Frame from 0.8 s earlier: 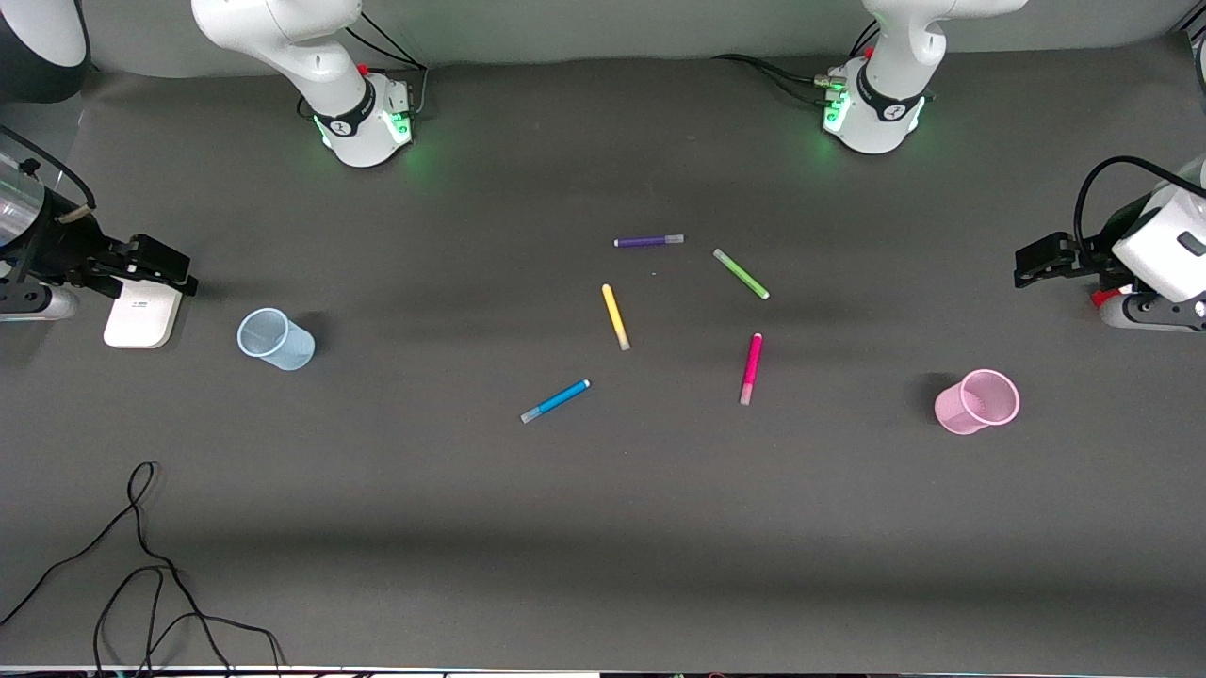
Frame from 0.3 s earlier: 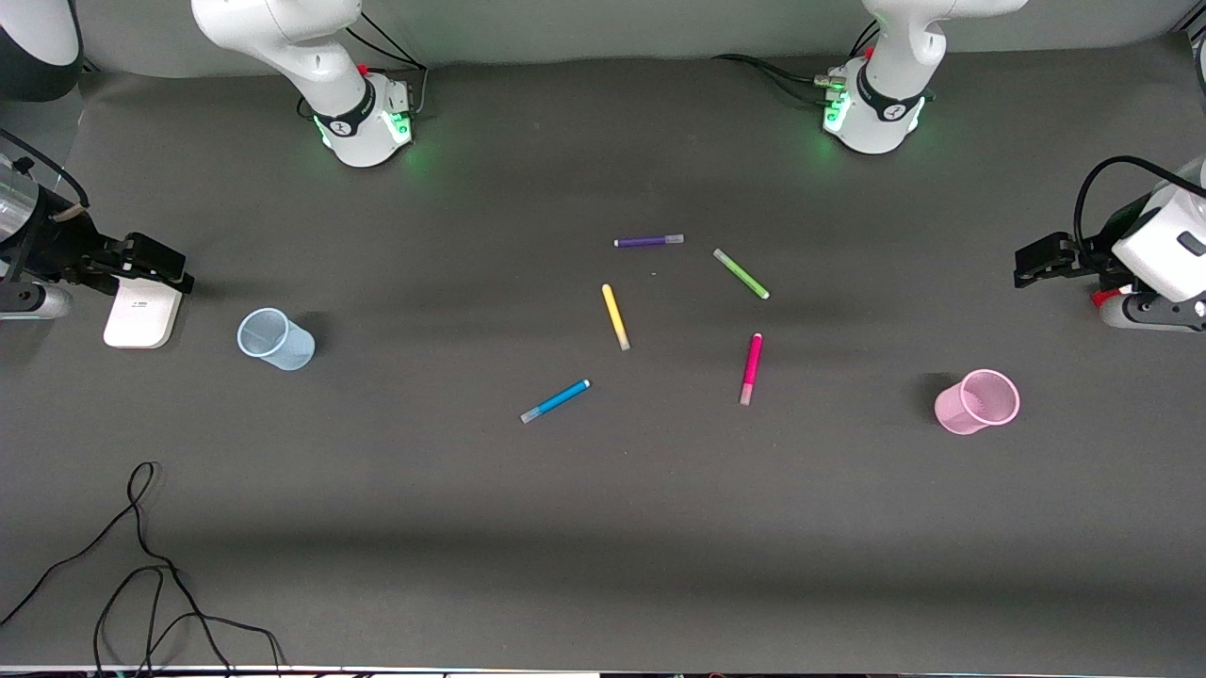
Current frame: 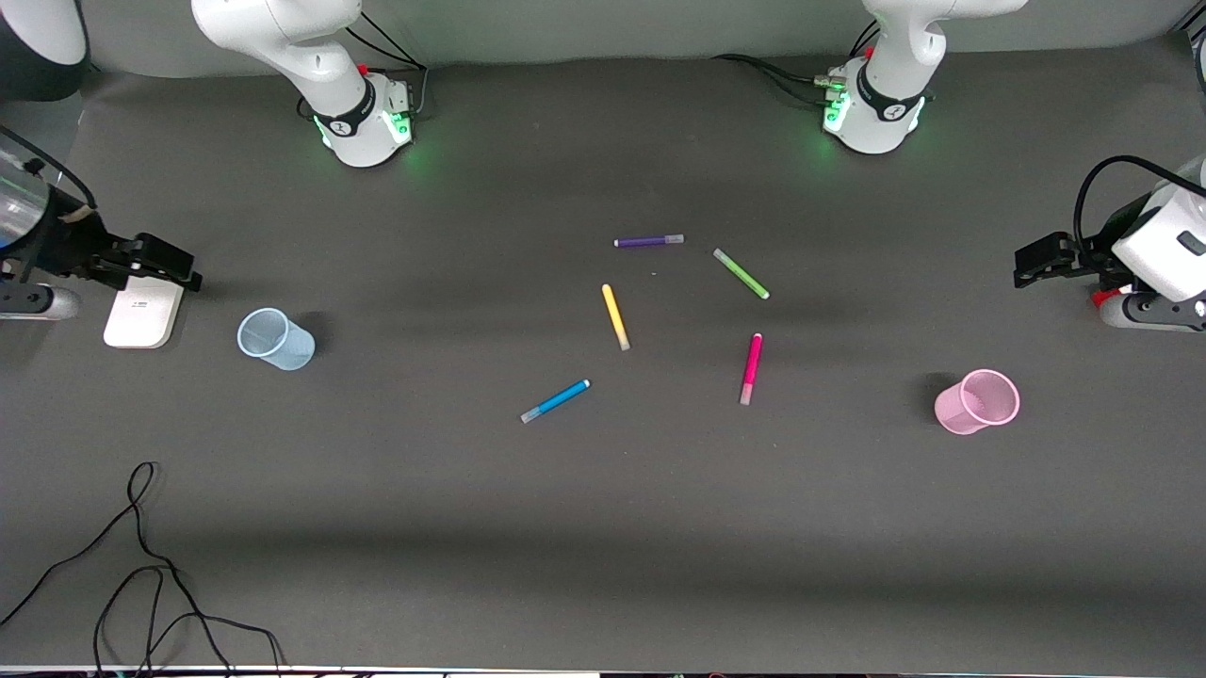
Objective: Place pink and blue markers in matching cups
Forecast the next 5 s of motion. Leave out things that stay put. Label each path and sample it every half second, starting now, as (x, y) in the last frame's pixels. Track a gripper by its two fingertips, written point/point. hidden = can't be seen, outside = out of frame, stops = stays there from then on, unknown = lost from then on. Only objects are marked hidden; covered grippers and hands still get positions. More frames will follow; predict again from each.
blue marker: (556, 401) (556, 401) (556, 401) (556, 401) (556, 401) (556, 401) (538, 401) (516, 400) (494, 399) hidden hidden
pink marker: (752, 369) (752, 369) (752, 369) (752, 369) (752, 369) (752, 369) (752, 369) (752, 369) (752, 369) (831, 363) (929, 356)
robot's left gripper: (1020, 280)/(1099, 284) (958, 272)/(1036, 282) (830, 266)/(902, 284) (776, 306)/(837, 324) (754, 330)/(805, 348) (739, 332)/(786, 350) (735, 338)/(778, 355) (743, 344)/(768, 352) (750, 348)/(759, 350) (777, 356)/(787, 358) (910, 332)/(923, 331)
robot's right gripper: (131, 283)/(198, 285) (249, 307)/(310, 325) (369, 343)/(419, 379) (444, 389)/(464, 444) (522, 387)/(530, 439) (525, 384)/(533, 431) (533, 382)/(540, 421) (537, 400)/(539, 409) (485, 409)/(487, 418) (312, 337)/(317, 347) (182, 338)/(187, 348)

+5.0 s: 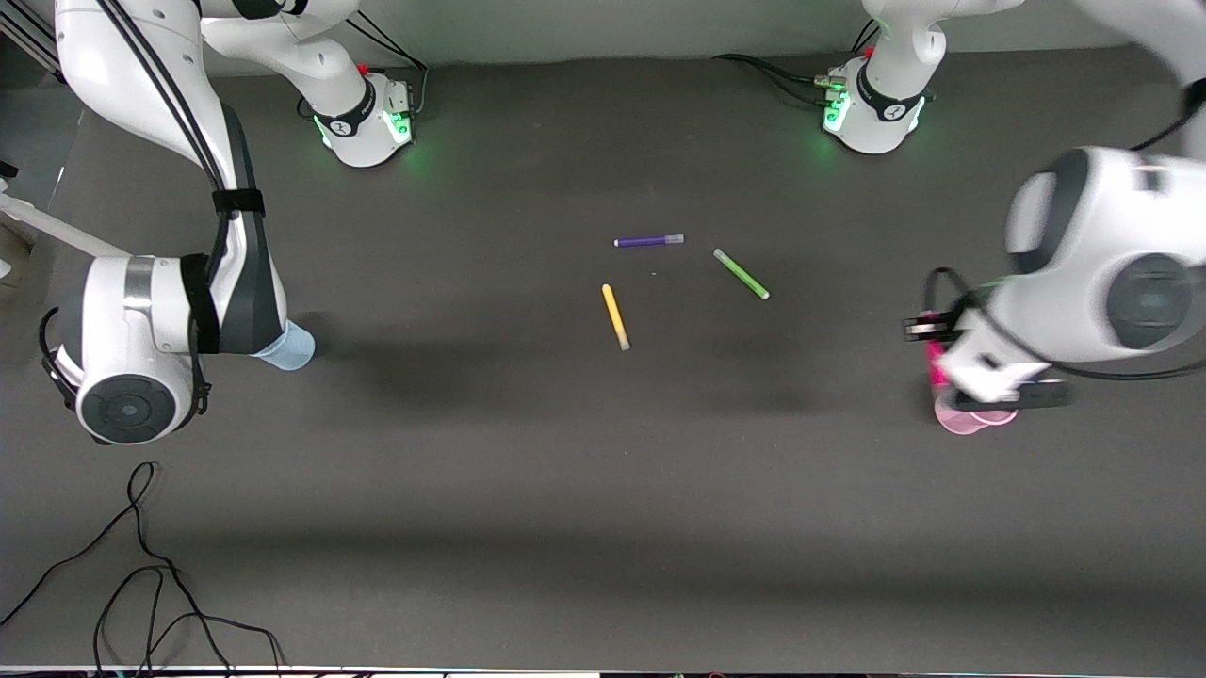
pink marker: (937, 356) (976, 356) (1015, 356) (1008, 368) (992, 383) (980, 394) stops
robot's left gripper: (922, 331)/(935, 329) (1041, 305)/(1055, 305) (1020, 325)/(1032, 325) (997, 336)/(1009, 337) (988, 349)/(1000, 350) (975, 360)/(1017, 362) (1024, 377)/(1091, 378) (1071, 339)/(1148, 342) (1045, 302)/(1124, 307) (1031, 294)/(1111, 301) (1029, 290)/(1110, 296)
robot's right gripper: (178, 339)/(183, 348) (214, 335)/(216, 344) (206, 334)/(207, 343) (212, 331)/(213, 342) (210, 318)/(215, 365) (128, 297)/(151, 356) (69, 264)/(107, 316) (92, 269)/(146, 291) (131, 274)/(196, 271) (152, 264)/(218, 261) (141, 249)/(205, 237)

